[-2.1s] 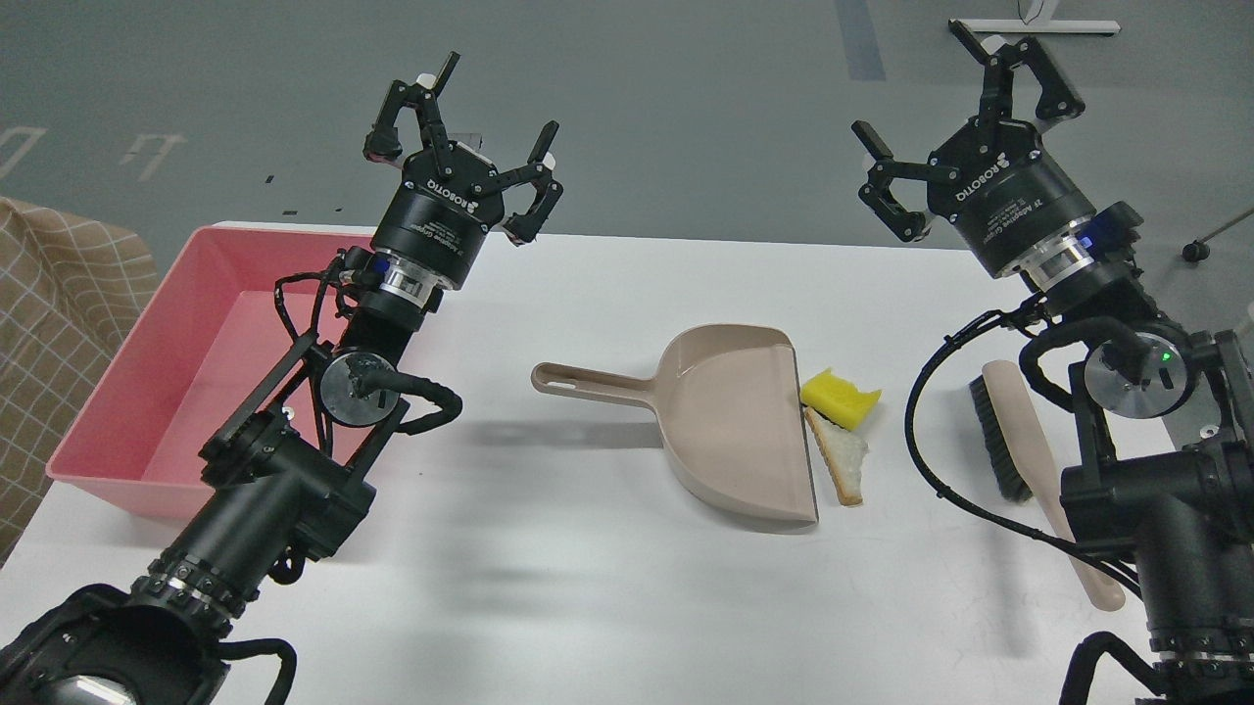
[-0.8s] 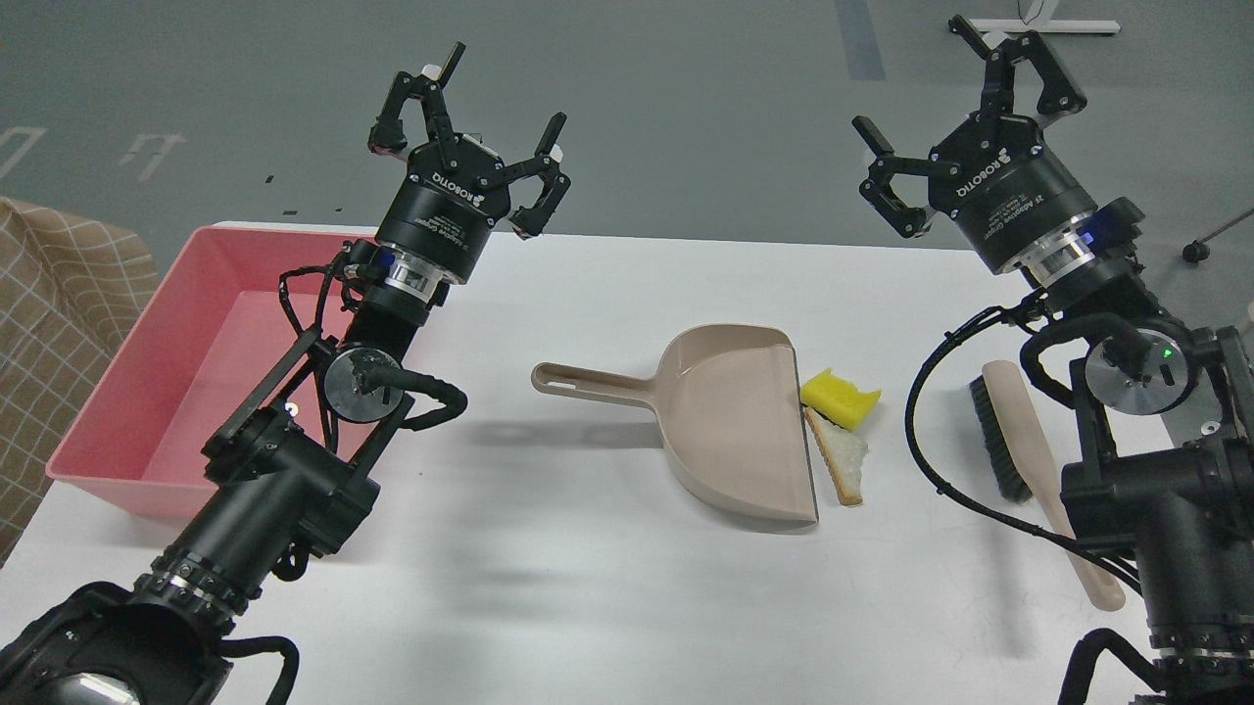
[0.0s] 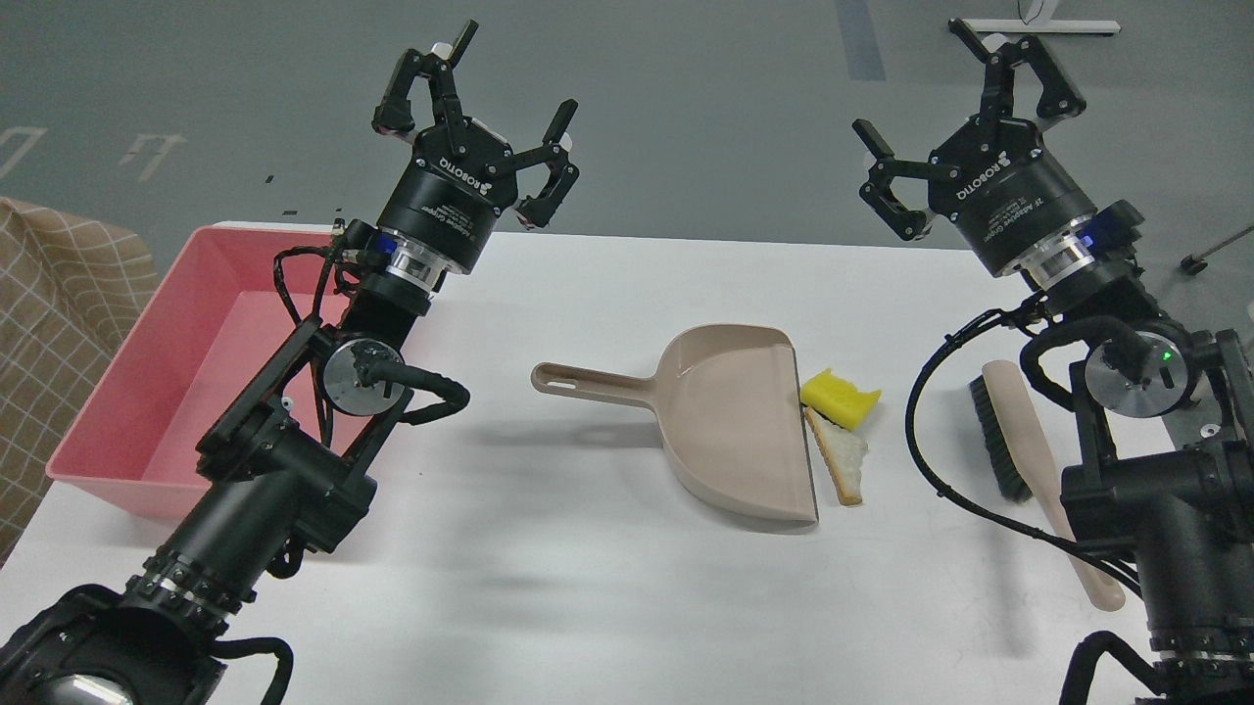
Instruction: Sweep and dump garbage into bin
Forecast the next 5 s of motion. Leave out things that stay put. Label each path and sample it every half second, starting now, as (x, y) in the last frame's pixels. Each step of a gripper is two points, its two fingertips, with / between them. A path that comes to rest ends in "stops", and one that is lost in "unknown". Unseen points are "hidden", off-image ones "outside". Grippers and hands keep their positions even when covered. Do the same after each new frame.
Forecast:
robot's left gripper: (477, 22)/(570, 95) (553, 19)/(583, 98) (540, 35)/(543, 113) (512, 128)/(520, 202) (527, 249)/(528, 311) (598, 335)/(589, 384) (583, 378)/(563, 423) (594, 392)/(573, 436) (613, 390)/(592, 433) (610, 394)/(583, 436) (614, 367)/(586, 409)
robot's right gripper: (962, 21)/(866, 113) (959, 26)/(865, 117) (959, 42)/(866, 132) (960, 61)/(868, 147) (963, 73)/(872, 157) (964, 74)/(873, 158) (965, 77)/(874, 160) (964, 78)/(874, 162) (964, 81)/(874, 164) (967, 83)/(876, 166) (966, 93)/(876, 174)

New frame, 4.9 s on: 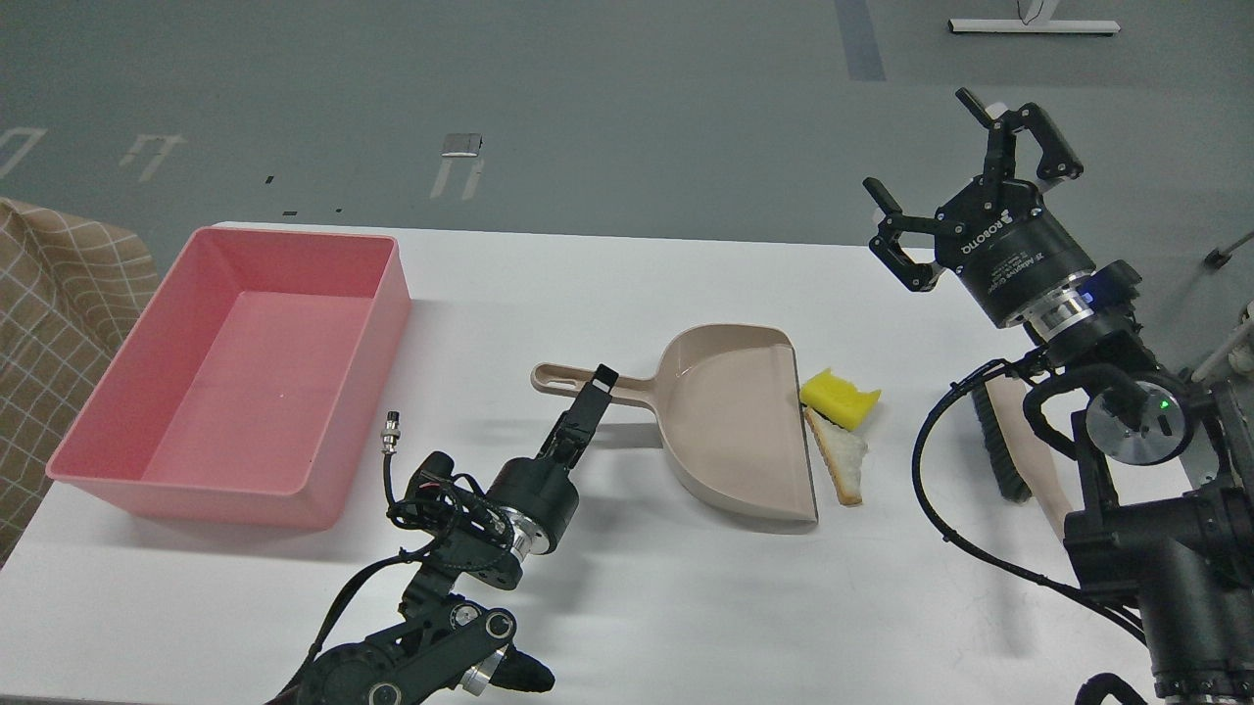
robot's left gripper: (612, 370)/(585, 413) (616, 350)/(591, 396) (622, 343)/(603, 378) (619, 347)/(602, 376) (615, 350)/(603, 372) (610, 356)/(600, 374) (607, 359)/(597, 377) (616, 357)/(605, 375) (617, 355)/(606, 373) (630, 364)/(619, 380) (634, 364)/(622, 380)
robot's right gripper: (966, 90)/(876, 172) (966, 97)/(877, 178) (967, 97)/(877, 178) (966, 98)/(877, 178) (967, 96)/(877, 177) (962, 102)/(875, 183) (997, 115)/(919, 201) outside/(1208, 59) outside/(1234, 45) outside/(1242, 82) (1251, 165)/outside

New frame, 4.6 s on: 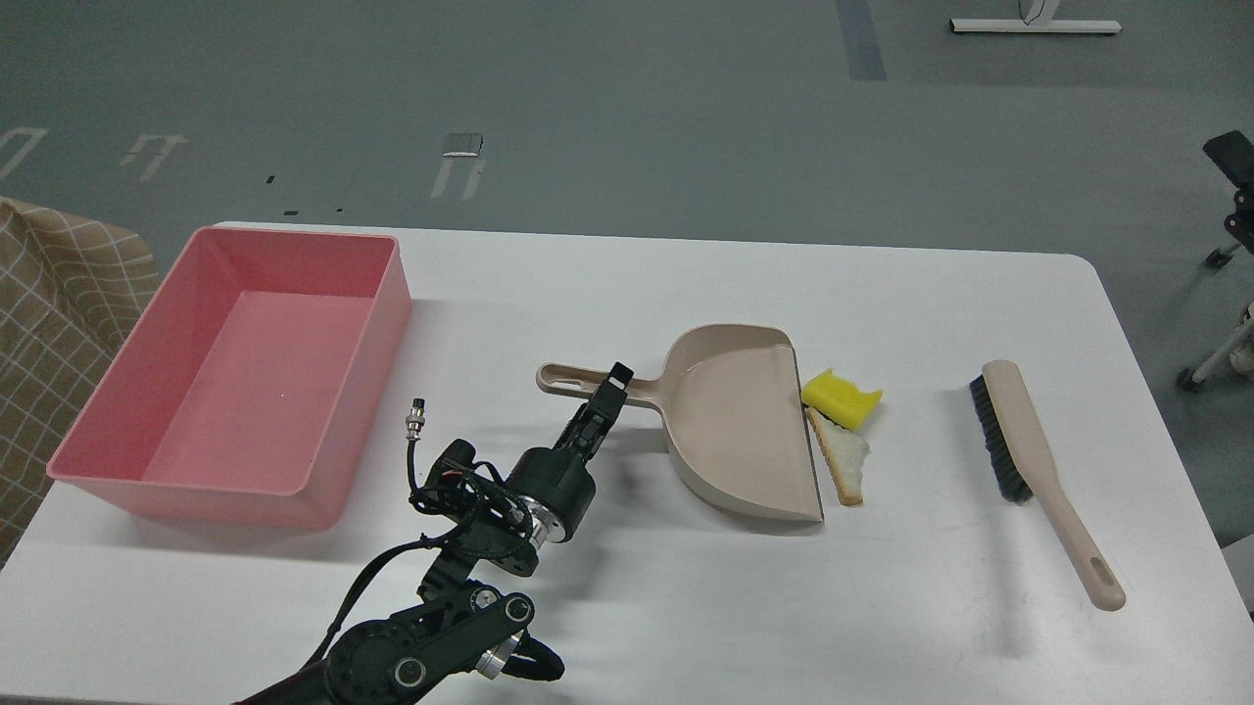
robot's right gripper: outside/(1230, 138) (1198, 260)/(1234, 321) (1096, 428)/(1179, 449) (1043, 487)/(1126, 496) (1021, 504)/(1103, 509) (1012, 498)/(1092, 505) (1015, 496)/(1096, 503) (1015, 522)/(1096, 524) (1006, 513)/(1068, 514) (1009, 519)/(1064, 521) (1016, 521)/(1051, 522)

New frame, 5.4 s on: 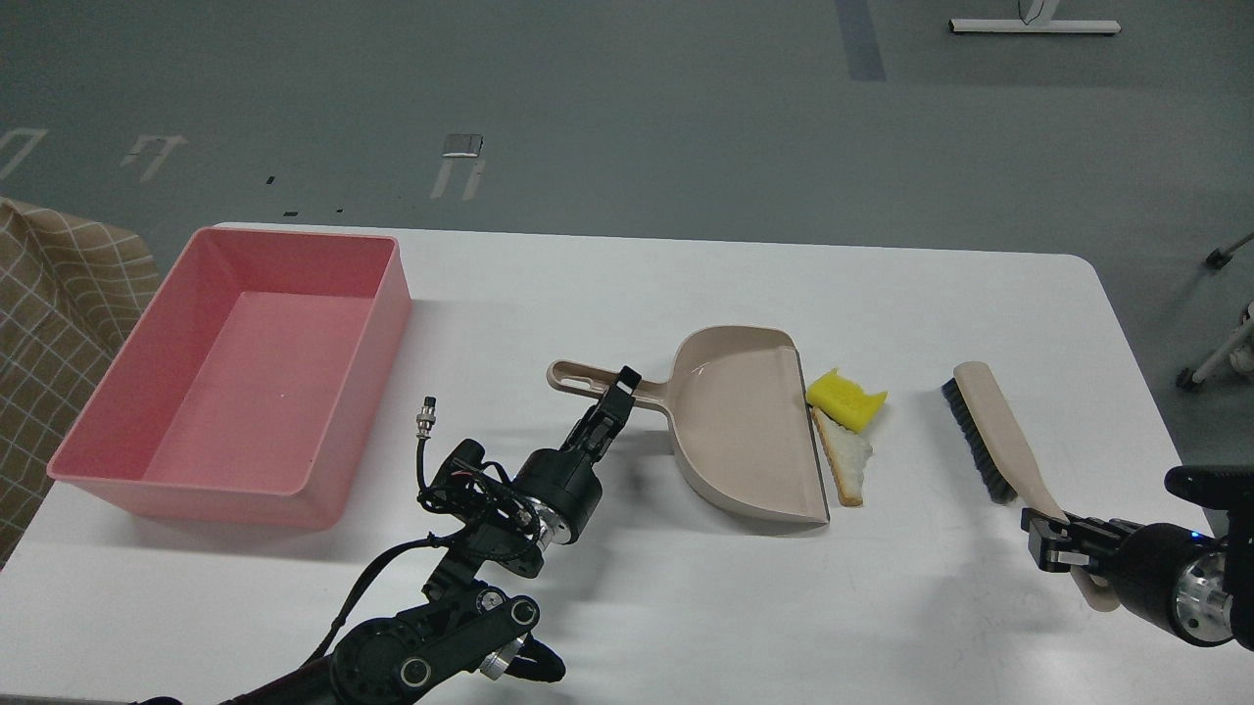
beige dustpan: (729, 415) (729, 414) (728, 413) (723, 409) (721, 409) (717, 409) (710, 403) (721, 385) (718, 344) (708, 299) (647, 268)
beige hand brush with black bristles: (1015, 468) (977, 451) (937, 434) (878, 441) (820, 404) (858, 297) (914, 314) (948, 339) (948, 374) stops
yellow sponge: (846, 400) (846, 400) (844, 400) (816, 405) (735, 403) (719, 398) (714, 390) (727, 372) (726, 336) (717, 291) (660, 266)
triangular bread slice: (844, 454) (844, 454) (844, 455) (830, 460) (770, 460) (768, 458) (763, 452) (777, 434) (781, 392) (772, 346) (714, 317)
robot's left gripper: (640, 375)/(632, 384) (640, 375)/(632, 384) (638, 368)/(630, 377) (632, 362)/(624, 371) (632, 363)/(624, 372) (628, 363)/(620, 372) (615, 365)/(615, 365) (624, 340)/(624, 340) (618, 314)/(618, 314) (604, 259)/(604, 259) (542, 216)/(542, 216)
robot's right gripper: (1029, 521)/(1038, 521) (1006, 518)/(1015, 518) (950, 484)/(961, 483) (891, 507)/(902, 507) (803, 464)/(816, 464) (843, 363)/(856, 366) (940, 353)/(952, 357) (940, 398)/(953, 402) (940, 428)/(953, 432) (937, 429)/(949, 433) (929, 431)/(941, 435)

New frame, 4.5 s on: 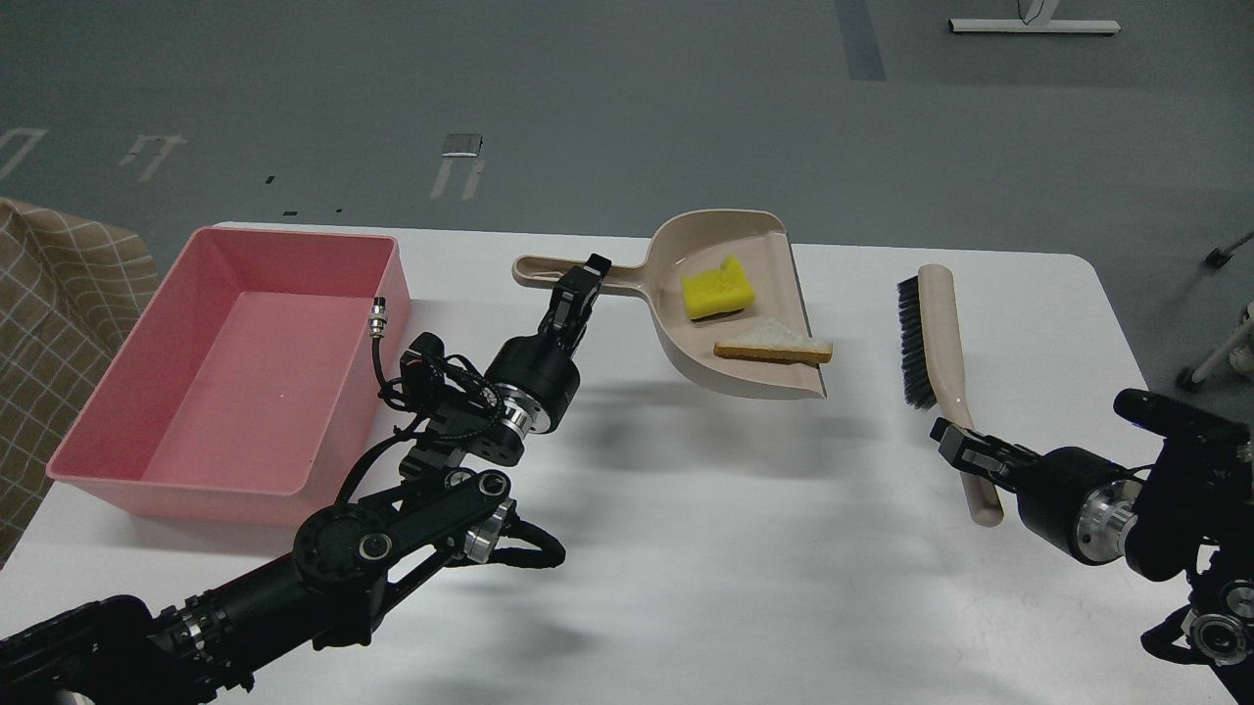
beige dustpan: (707, 298) (646, 267) (584, 237) (509, 224) (451, 219) (378, 219) (287, 218) (209, 234) (133, 252) (88, 256) (85, 236)
beige hand brush with black bristles: (944, 376) (940, 378) (935, 380) (933, 384) (931, 390) (928, 395) (927, 396) (927, 396) (929, 396) (934, 395) (942, 386)
yellow sponge: (717, 290) (659, 265) (600, 241) (529, 231) (469, 229) (391, 233) (301, 236) (229, 250) (162, 265) (125, 268) (139, 250)
triangular bread slice: (772, 345) (712, 316) (653, 288) (583, 272) (526, 266) (451, 269) (362, 268) (287, 281) (215, 298) (171, 305) (179, 298)
robot's left gripper: (603, 257)/(603, 257) (540, 215)/(540, 215) (469, 203)/(469, 203) (390, 191)/(390, 191) (325, 194)/(325, 194) (241, 186)/(241, 186) (151, 192)/(151, 192) (67, 197)/(67, 197) outside outside outside

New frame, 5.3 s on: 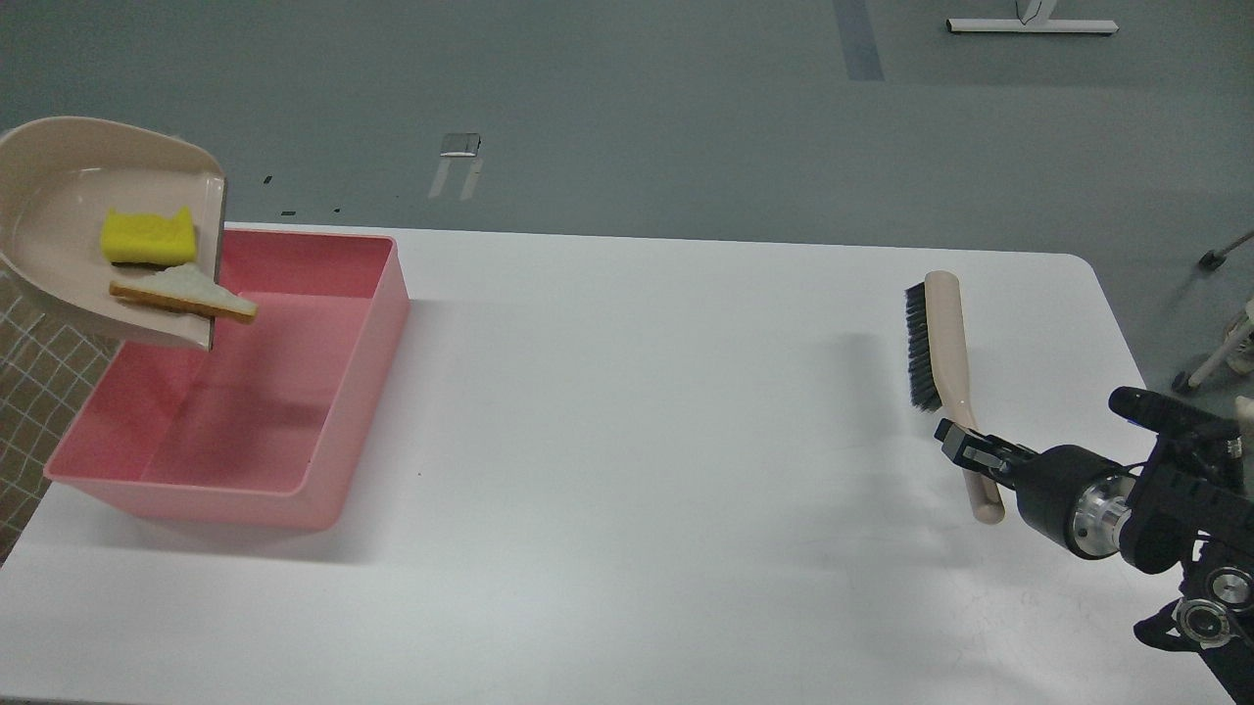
beige dustpan: (82, 221) (75, 219) (162, 176) (250, 132) (375, 162) (518, 249) (612, 311) (660, 333) (701, 362) (703, 375) (704, 382)
beige hand brush with black bristles: (948, 380) (950, 368) (948, 350) (945, 331) (948, 317) (951, 307) (952, 299) (951, 298) (944, 311) (951, 352) (960, 405)
yellow sponge: (149, 237) (315, 333) (300, 352) (285, 371) stops
triangular bread slice: (184, 294) (347, 354) (347, 355) (347, 356) (347, 356) (347, 356) hidden hidden (347, 356) stops
robot's left gripper: outside outside outside (61, 71)/(61, 71) (280, 102)/(280, 102) (428, 176)/(428, 176) (504, 244)/(504, 244) (561, 283)/(561, 283) (600, 312)/(600, 312) (601, 323)/(601, 323) (606, 327)/(606, 327)
robot's right gripper: (941, 430)/(953, 434) (941, 418)/(954, 422) (939, 393)/(951, 397) (938, 384)/(950, 388) (939, 366)/(951, 370) (942, 365)/(955, 370) (942, 351)/(954, 355) (943, 351)/(955, 355) (934, 361)/(946, 365) (945, 408)/(958, 411) (957, 460)/(970, 464)

